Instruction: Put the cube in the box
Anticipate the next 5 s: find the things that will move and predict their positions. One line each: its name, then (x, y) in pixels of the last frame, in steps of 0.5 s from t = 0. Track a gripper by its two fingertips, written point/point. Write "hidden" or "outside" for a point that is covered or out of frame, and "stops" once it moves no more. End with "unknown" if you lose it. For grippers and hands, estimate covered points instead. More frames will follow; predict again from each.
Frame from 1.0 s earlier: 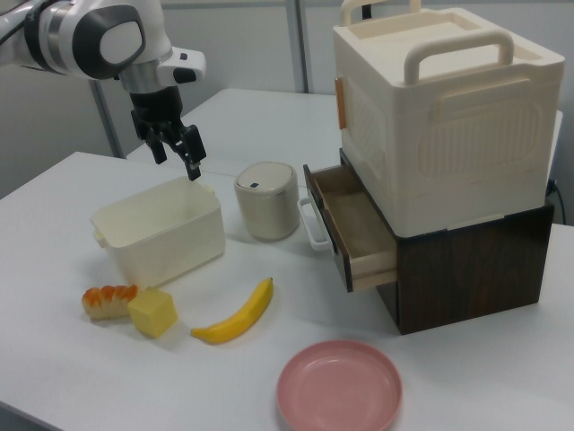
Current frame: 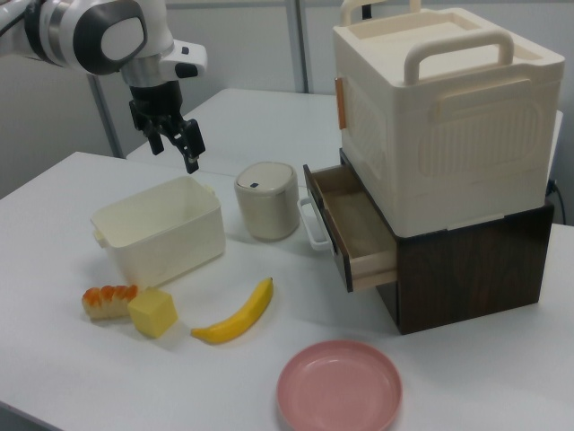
gripper: (194, 171)/(162, 154) (194, 179)/(152, 171) (179, 179)/(130, 190) (158, 201)/(115, 219) (157, 227)/(116, 248) (158, 252)/(118, 274) (160, 269)/(121, 292) (168, 280)/(130, 304) (169, 289)/(133, 312) (164, 298)/(136, 316) (161, 300)/(141, 314)

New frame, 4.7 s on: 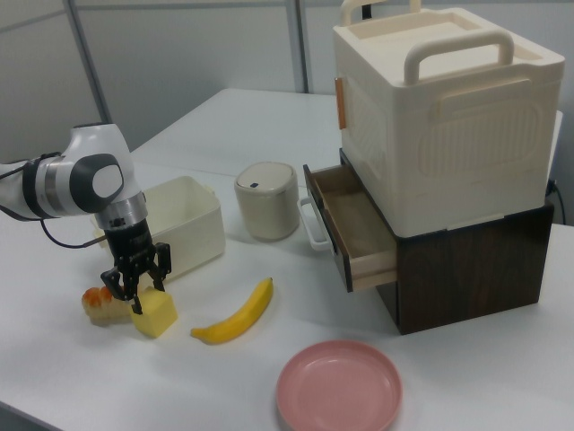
yellow cube: (152, 312) (154, 304) (153, 278) (148, 238) (153, 231) (162, 235) (170, 238) stops
gripper: (162, 300)/(140, 314) (161, 298)/(142, 311) (159, 270)/(139, 283) (155, 231)/(134, 245) (148, 182)/(127, 196) (150, 180)/(117, 198) (152, 175)/(113, 194) (149, 176)/(107, 182) (156, 172)/(120, 167) (182, 177)/(149, 169) (195, 181)/(163, 169)

